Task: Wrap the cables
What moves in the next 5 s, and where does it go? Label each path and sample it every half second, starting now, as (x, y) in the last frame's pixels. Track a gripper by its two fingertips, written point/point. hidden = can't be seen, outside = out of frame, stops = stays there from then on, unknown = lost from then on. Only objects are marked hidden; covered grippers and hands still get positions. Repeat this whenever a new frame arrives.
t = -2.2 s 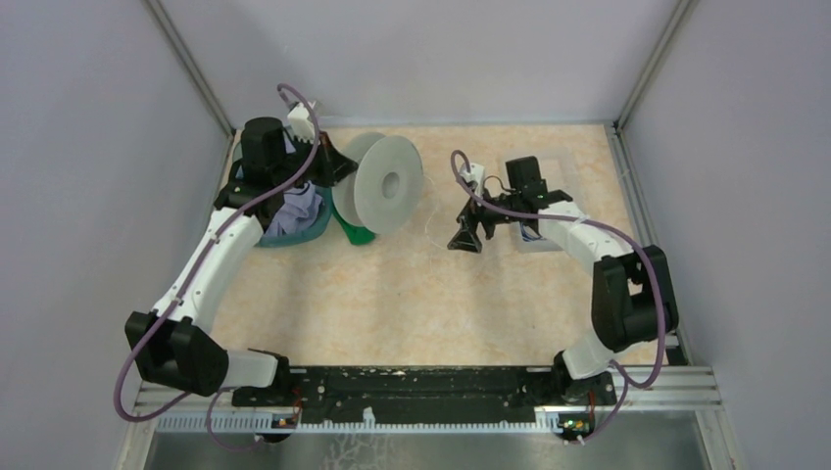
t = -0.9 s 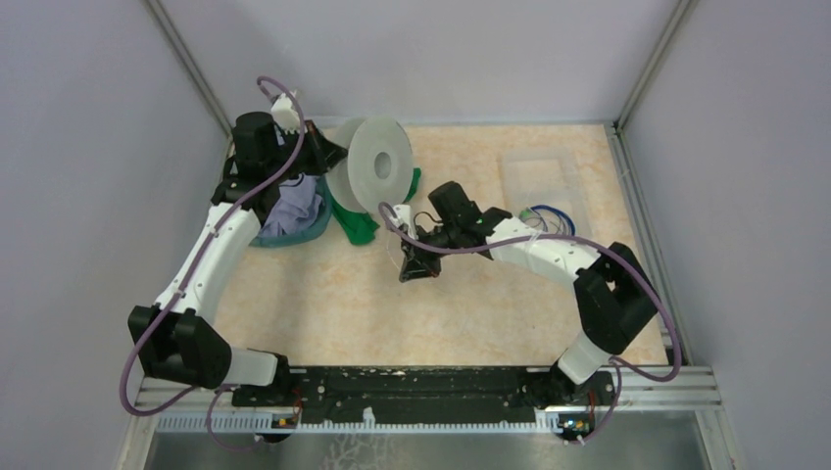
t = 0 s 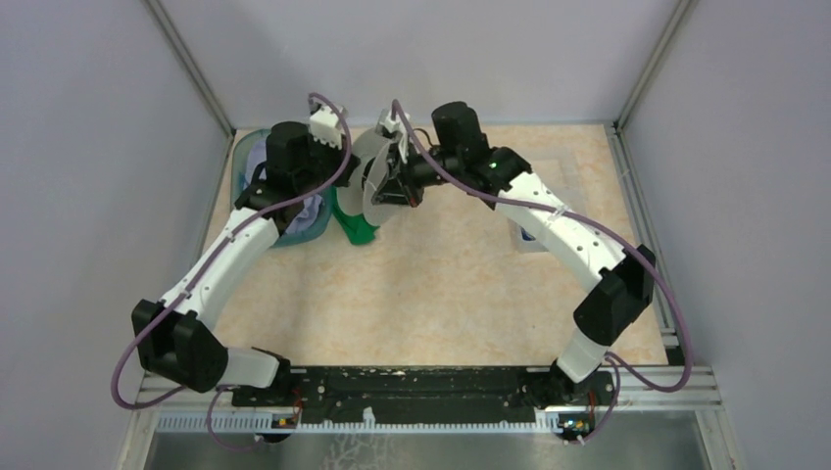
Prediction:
grey spool: (371, 174) (384, 188) (390, 194) (383, 191) (378, 188) (376, 185) (373, 182) (374, 183) (374, 182) (367, 175) (364, 169)
thin white cable: (378, 191) (406, 175) (423, 214) (423, 222) (422, 226) (422, 229) (425, 223) (425, 223) (425, 223) (414, 223) (405, 223)
robot's left gripper: (359, 160)/(359, 160) (369, 170)/(369, 170) (375, 175)/(375, 175) (367, 172)/(367, 172) (359, 169)/(359, 169) (355, 165)/(355, 165) (351, 163)/(351, 163) (353, 164)/(353, 164) (354, 163)/(354, 163) (346, 158)/(346, 158) (342, 153)/(342, 153)
robot's right gripper: (372, 200)/(372, 199) (419, 157)/(419, 157) (443, 182)/(444, 181) (445, 209)/(453, 203) (451, 225)/(467, 207) (461, 251)/(471, 225) (471, 260)/(476, 236) (469, 248)/(474, 224) (472, 256)/(475, 233) (463, 265)/(463, 264) (435, 284)/(435, 284)

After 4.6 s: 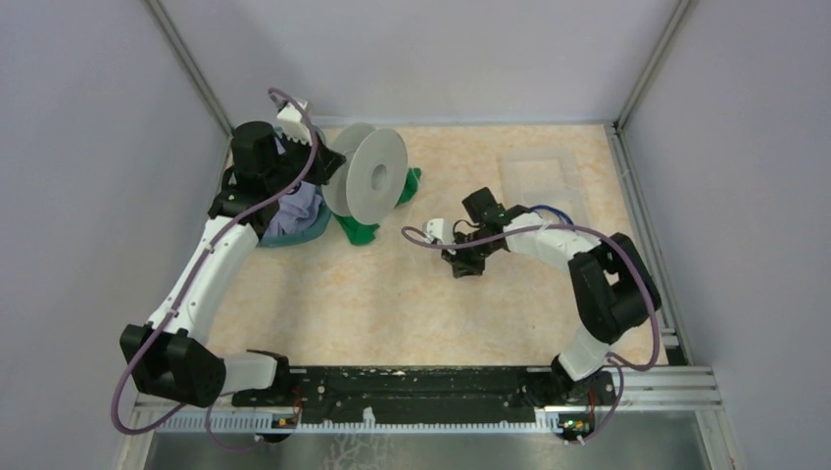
grey spool: (365, 173) (364, 168) (365, 172) (367, 177) (371, 191) (377, 207) (378, 217) (378, 223) (382, 215) (384, 194) (377, 171)
thin white cable: (410, 223) (403, 223) (383, 219) (364, 215) (378, 194) (394, 173) (403, 175) (414, 188) (423, 198) (427, 204) (419, 204)
robot's left gripper: (343, 157)/(343, 157) (340, 152)/(340, 152) (337, 153)/(337, 153) (346, 163)/(346, 163) (353, 183)/(353, 183) (357, 192)/(357, 192) (359, 202)/(359, 202) (361, 207)/(361, 207) (361, 199)/(361, 199) (363, 175)/(363, 175) (350, 156)/(350, 156)
robot's right gripper: (455, 275)/(455, 274) (430, 291)/(430, 290) (387, 282)/(387, 281) (373, 229)/(373, 229) (400, 185)/(401, 185) (422, 160)/(423, 160) (455, 134)/(455, 134) (464, 158)/(465, 157) (467, 182)/(467, 181) (456, 195)/(456, 195) (440, 210)/(440, 209)

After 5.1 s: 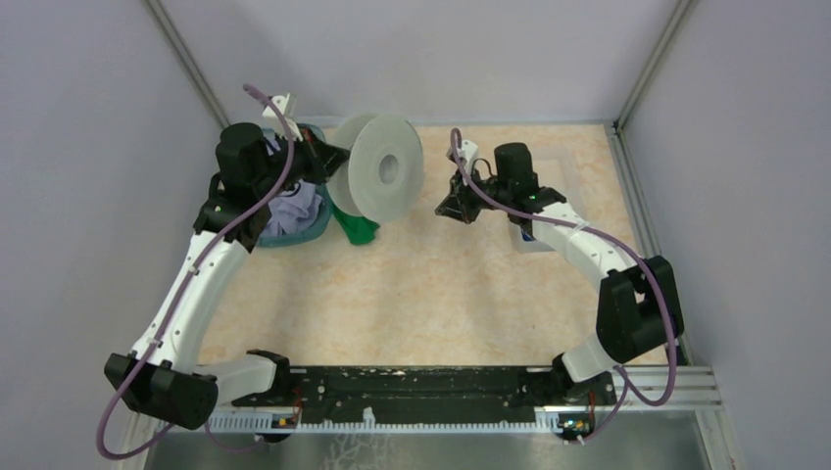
grey spool: (375, 168) (366, 161) (359, 159) (351, 156) (345, 153) (342, 151) (344, 155) (349, 165) (356, 176) (372, 195) (380, 204)
thin white cable: (418, 204) (404, 214) (395, 220) (395, 218) (399, 221) (408, 230) (406, 229) (387, 211) (371, 193) (396, 175) (414, 194)
robot's left gripper: (348, 152)/(348, 152) (340, 147)/(340, 147) (335, 148)/(335, 148) (326, 145)/(326, 145) (318, 143)/(318, 143) (316, 142)/(316, 142) (314, 140)/(314, 140) (317, 145)/(317, 145) (336, 162)/(336, 162) (353, 177)/(353, 177) (363, 187)/(363, 187)
robot's right gripper: (436, 210)/(437, 209) (402, 241)/(402, 239) (401, 246)/(403, 241) (416, 248)/(418, 241) (423, 262)/(425, 254) (433, 261)/(435, 256) (423, 271)/(423, 271) (373, 258)/(373, 257) (376, 203)/(376, 203) (399, 161)/(399, 160) (429, 149)/(429, 148)

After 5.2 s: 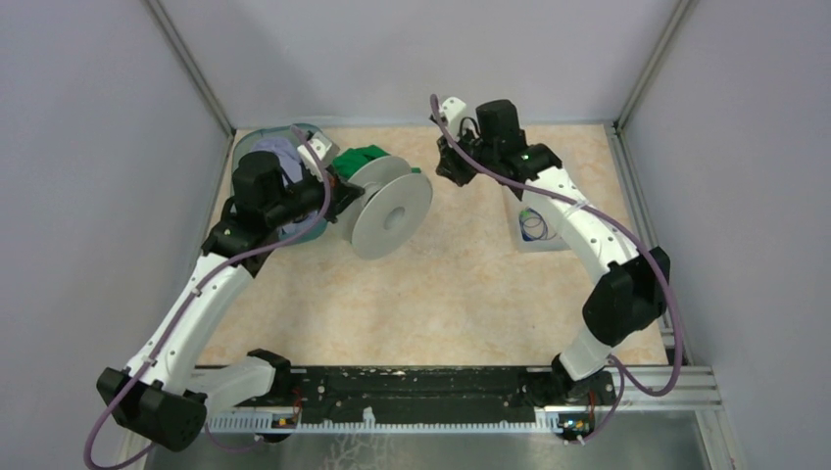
grey spool: (383, 206) (379, 194) (371, 179) (359, 165) (358, 165) (357, 164) (348, 160) (336, 156) (338, 164) (354, 183) (368, 200)
thin white cable: (421, 200) (436, 222) (441, 227) (425, 213) (423, 214) (423, 216) (419, 228) (404, 245) (394, 250) (395, 236) (406, 224)
robot's left gripper: (364, 189)/(364, 189) (356, 181)/(356, 181) (345, 161)/(345, 161) (332, 151)/(332, 151) (329, 151)/(329, 151) (329, 151)/(329, 151) (320, 149)/(320, 149) (312, 148)/(312, 148) (314, 156)/(314, 156) (334, 171)/(334, 171) (357, 191)/(357, 191)
robot's right gripper: (438, 170)/(439, 169) (436, 194)/(437, 193) (431, 215)/(433, 213) (443, 205)/(453, 196) (449, 223)/(466, 213) (452, 228)/(460, 224) (440, 223)/(440, 222) (411, 241)/(411, 240) (390, 227)/(390, 227) (390, 199)/(390, 199) (408, 170)/(408, 169)

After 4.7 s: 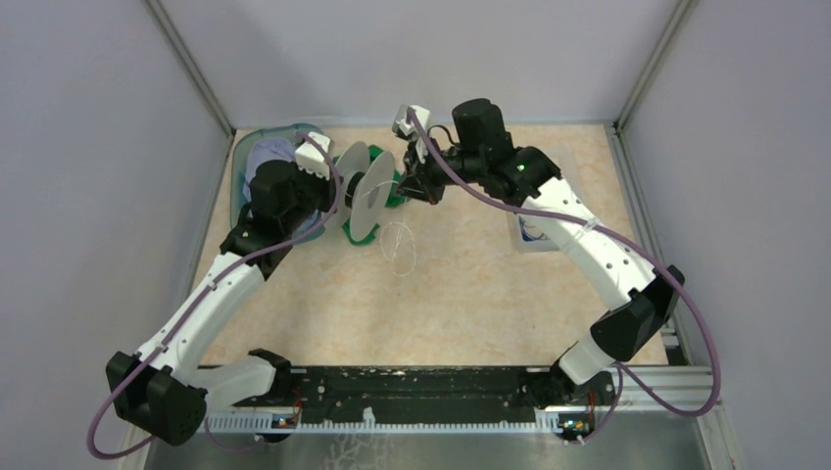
grey spool: (360, 191) (372, 205) (379, 212) (377, 209) (376, 204) (371, 195) (369, 189) (372, 189) (377, 188) (377, 189) (372, 183)
thin white cable: (396, 230) (410, 221) (419, 214) (422, 212) (425, 209) (427, 208) (426, 213) (422, 226) (418, 239) (418, 239) (417, 227)
robot's left gripper: (341, 177)/(341, 177) (360, 195)/(360, 195) (362, 198)/(362, 198) (358, 193)/(358, 193) (351, 186)/(351, 186) (347, 180)/(347, 180) (340, 168)/(340, 168) (343, 170)/(343, 170) stops
robot's right gripper: (394, 191)/(394, 190) (413, 167)/(413, 167) (428, 168)/(428, 167) (440, 195)/(442, 193) (453, 203)/(456, 200) (470, 210)/(474, 206) (484, 210)/(491, 205) (446, 213)/(459, 205) (424, 233)/(433, 218) (423, 242)/(429, 226) (425, 240)/(426, 238)

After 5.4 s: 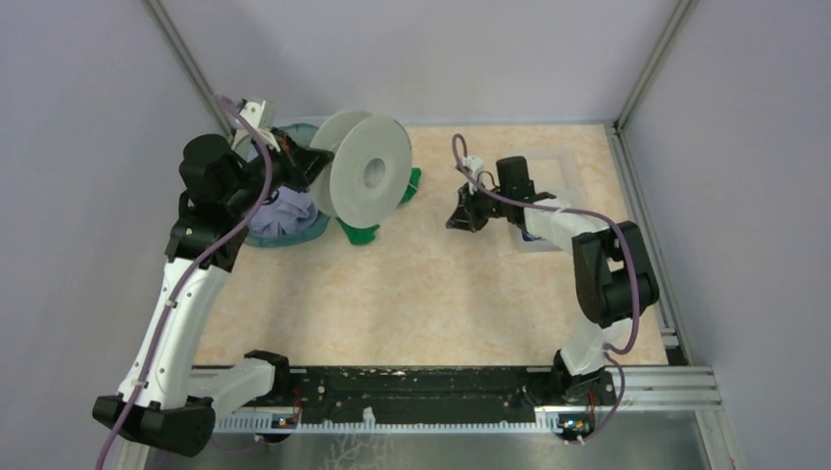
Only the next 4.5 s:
grey spool: (361, 169) (325, 151) (290, 134) (306, 139) (328, 146) (341, 163) (352, 183) (357, 188) stops
thin white cable: (422, 208) (386, 186) (350, 164) (373, 181) (401, 202) (415, 212) (414, 213) (404, 211) (407, 201) (410, 195)
robot's left gripper: (331, 152)/(331, 152) (276, 129)/(276, 129) (259, 128)/(259, 128) (274, 131)/(274, 131) (300, 137)/(300, 137) (314, 151)/(314, 151) (329, 172)/(329, 172) (333, 175)/(333, 175) stops
robot's right gripper: (447, 224)/(447, 224) (491, 199)/(491, 199) (533, 193)/(533, 193) (517, 198)/(518, 198) (468, 223)/(468, 223) (451, 234)/(452, 233) (455, 238)/(458, 237) (412, 226)/(419, 219) (410, 223)/(421, 216) (414, 213)/(425, 204)

